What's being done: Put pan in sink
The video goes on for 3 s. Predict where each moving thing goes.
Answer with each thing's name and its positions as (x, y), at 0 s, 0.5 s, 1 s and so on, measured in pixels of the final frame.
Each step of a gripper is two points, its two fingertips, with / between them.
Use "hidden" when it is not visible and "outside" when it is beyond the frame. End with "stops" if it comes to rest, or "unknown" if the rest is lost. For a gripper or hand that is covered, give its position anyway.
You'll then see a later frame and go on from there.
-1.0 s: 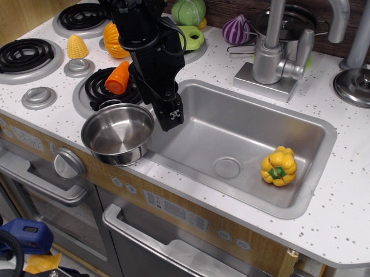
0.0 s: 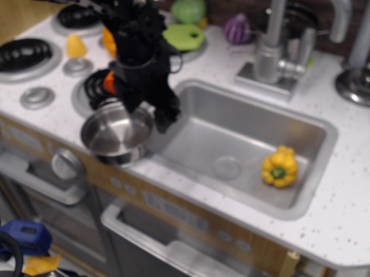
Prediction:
small steel pan: (118, 134) (118, 134) (118, 134) (115, 135) (120, 134) (159, 105) (193, 114)
black robot gripper: (131, 111)/(163, 132) (129, 123)/(161, 139) (131, 126)/(162, 142) (136, 136)/(156, 146) (148, 144)/(156, 149) (184, 124)/(190, 130) (217, 135)/(223, 140)

